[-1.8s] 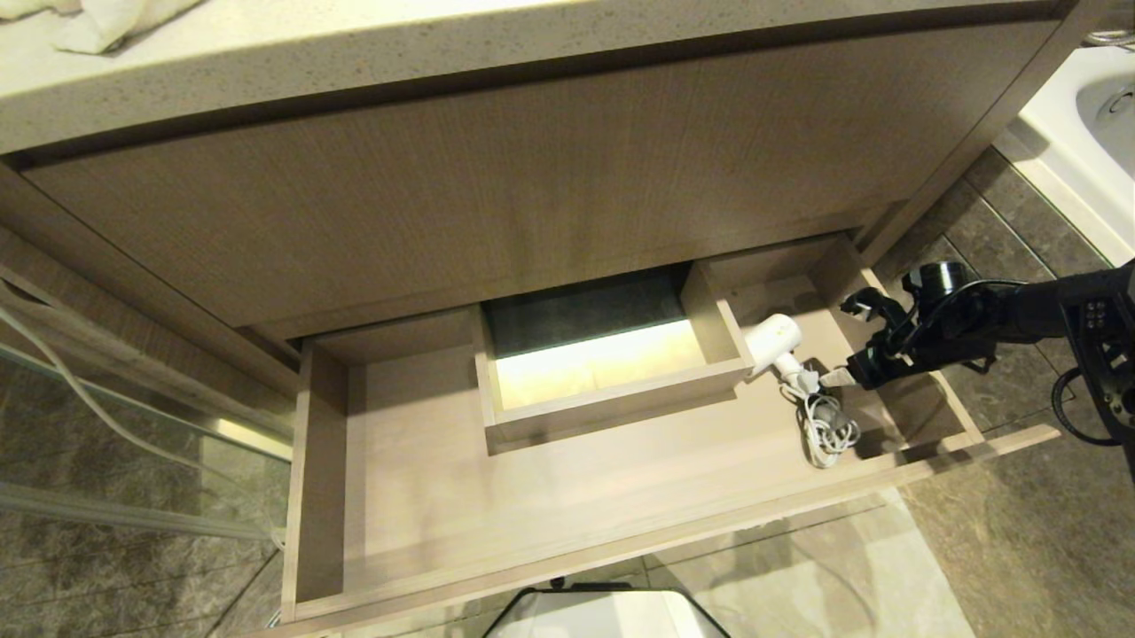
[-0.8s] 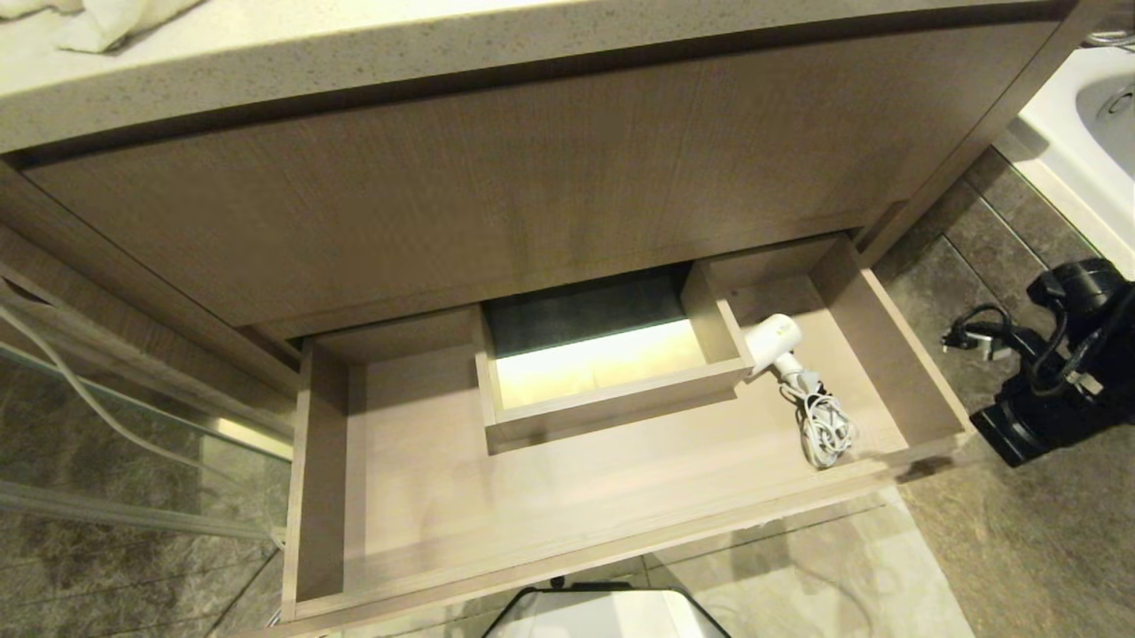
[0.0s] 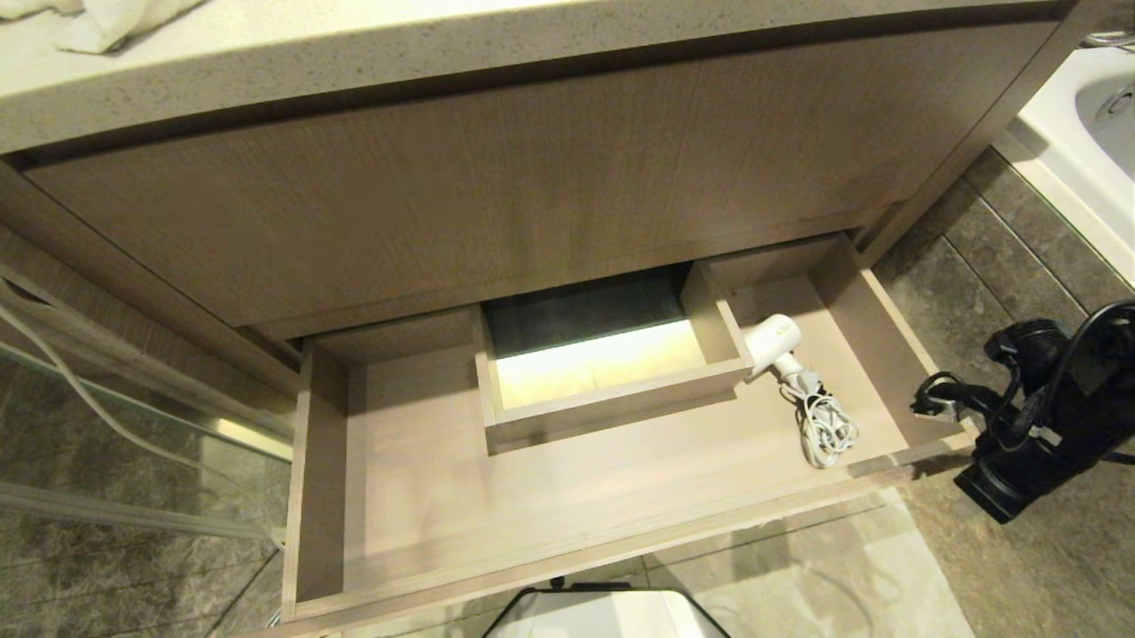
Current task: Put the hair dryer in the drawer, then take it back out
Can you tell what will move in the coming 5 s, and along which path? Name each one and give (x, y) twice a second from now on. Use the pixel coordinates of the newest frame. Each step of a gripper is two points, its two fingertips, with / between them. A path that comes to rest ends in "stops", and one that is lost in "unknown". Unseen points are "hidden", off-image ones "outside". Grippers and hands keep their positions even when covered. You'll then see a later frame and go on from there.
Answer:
wooden drawer: (621, 443) (616, 431) (600, 372) (585, 313) stops
robot's right gripper: (955, 534)/(956, 533) (914, 480)/(916, 479) (873, 319)/(875, 319) (904, 301)/(906, 301) (1025, 419)/(1028, 419) outside outside stops

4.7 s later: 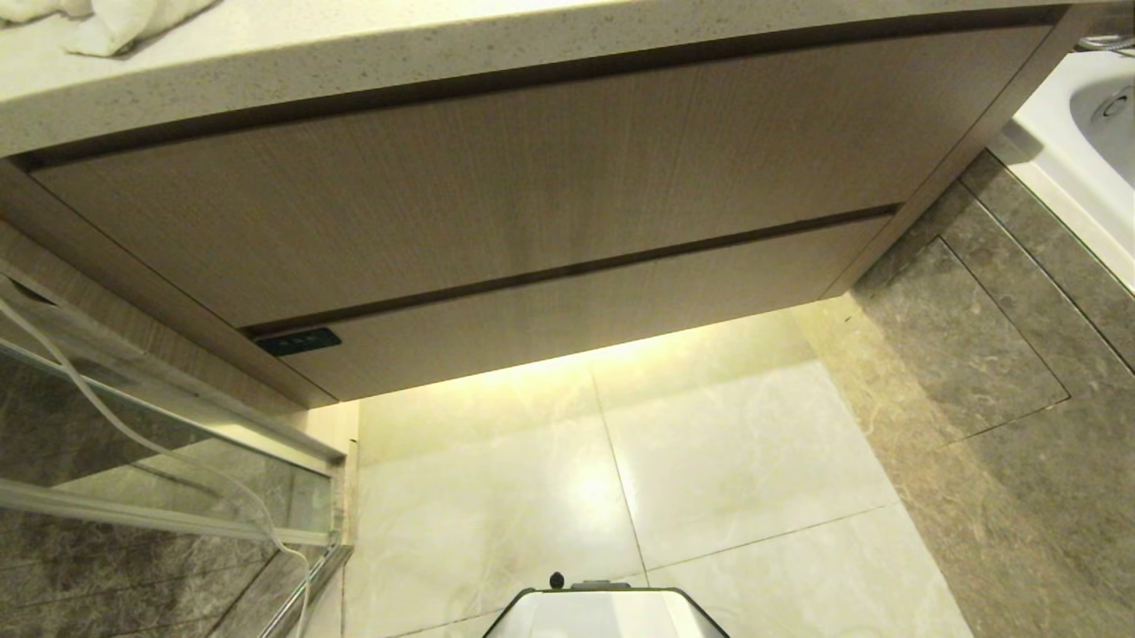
robot's right gripper: outside outside outside outside (843, 321)/(844, 320) (773, 389)/(792, 356) (749, 343)/(773, 284) (716, 324)/(746, 264) (691, 320)/(723, 260) (683, 310)/(716, 251) (673, 312)/(705, 255)

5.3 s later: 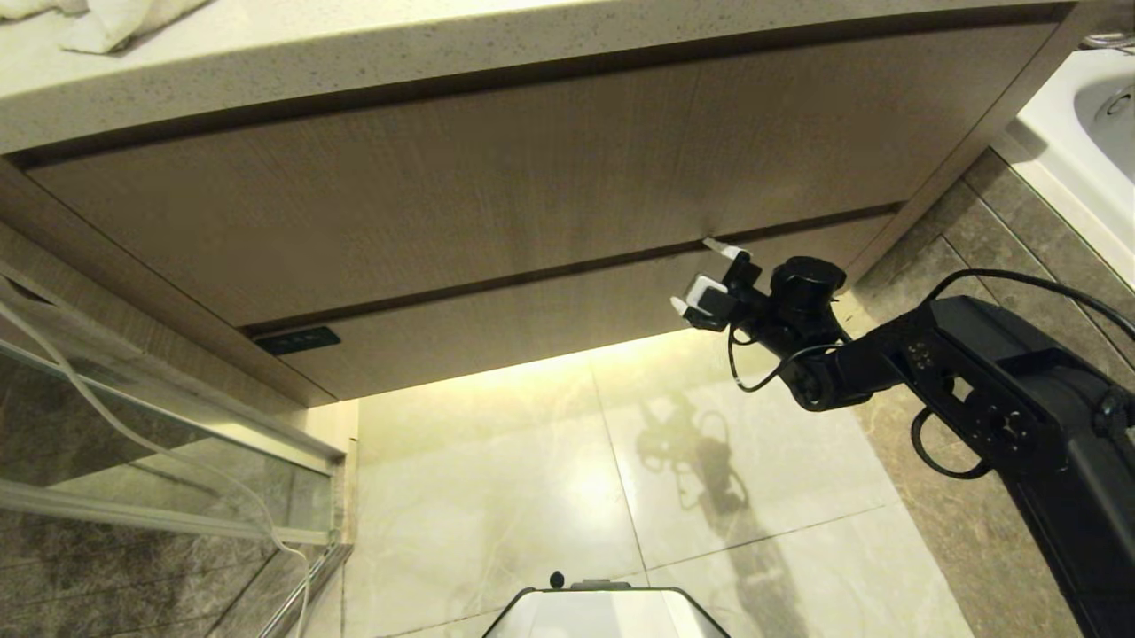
robot's right gripper: (668, 308)/(700, 251) (665, 308)/(697, 252) (663, 322)/(692, 268) (676, 343)/(703, 287) (681, 338)/(709, 282) (672, 316)/(704, 258) (667, 313)/(699, 257) (662, 317)/(694, 263) (661, 313)/(693, 260) (664, 337)/(693, 283) (670, 319)/(700, 262)

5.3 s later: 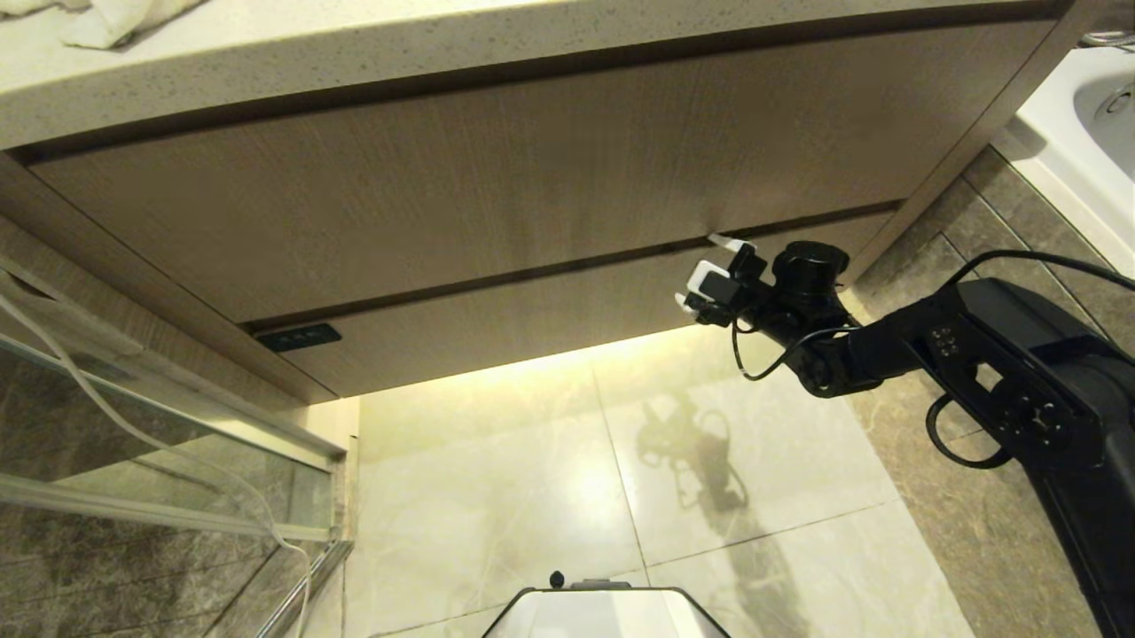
wooden drawer: (584, 310) (584, 310) (584, 310) (585, 312) (536, 320) (538, 318) (602, 316) stops
robot's right gripper: (671, 304)/(703, 246) (668, 304)/(701, 248) (669, 310)/(702, 253) (676, 319)/(707, 259) (678, 323)/(708, 261) (679, 324)/(709, 263) (677, 326)/(707, 264) (676, 328)/(706, 266) (675, 334)/(701, 274) (674, 329)/(699, 269) (679, 336)/(704, 278)

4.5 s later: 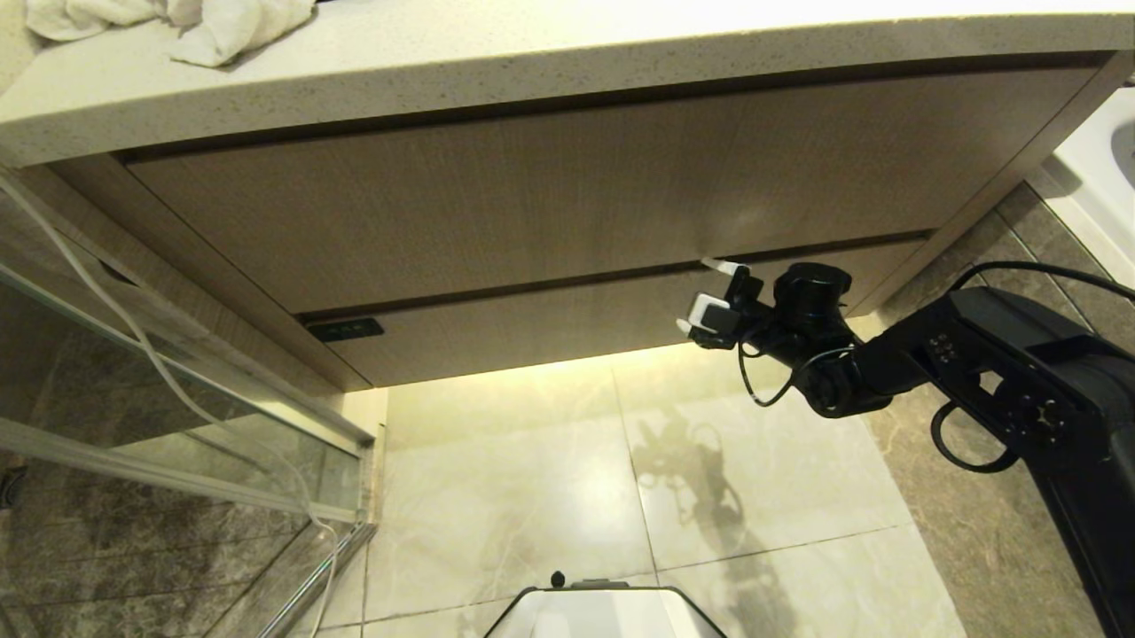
robot's right gripper: (674, 330)/(699, 269) (680, 335)/(705, 277) (677, 339)/(701, 281) (673, 334)/(697, 278) (679, 338)/(703, 283) (683, 356)/(705, 301) (686, 332)/(711, 275) (683, 325)/(709, 270) (684, 332)/(711, 280) (688, 353)/(711, 301) (693, 365)/(714, 311)

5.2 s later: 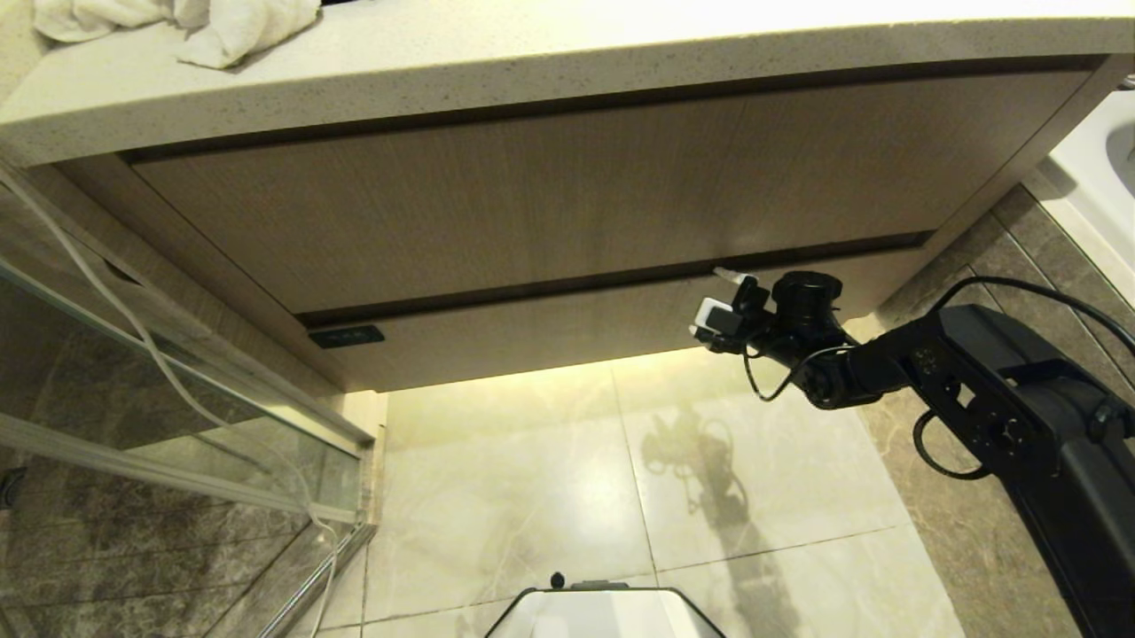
wooden drawer: (612, 323) (612, 326) (612, 335) (613, 345) (614, 354) (617, 361) (619, 369) (623, 378) (630, 393) (634, 407) (637, 419)
white hair dryer: hidden hidden hidden hidden (766, 281) (771, 290) (775, 299) (781, 311) (787, 324) (795, 342) (801, 357)
robot's right gripper: (696, 369)/(716, 315) (699, 382)/(718, 327) (702, 399)/(719, 342) (707, 399)/(724, 341) (722, 373)/(741, 310) (794, 377)/(815, 306) (889, 405)/(913, 363) (972, 411)/(973, 409) (1007, 393)/(1008, 392) (922, 381)/(947, 368) (851, 381)/(890, 360)

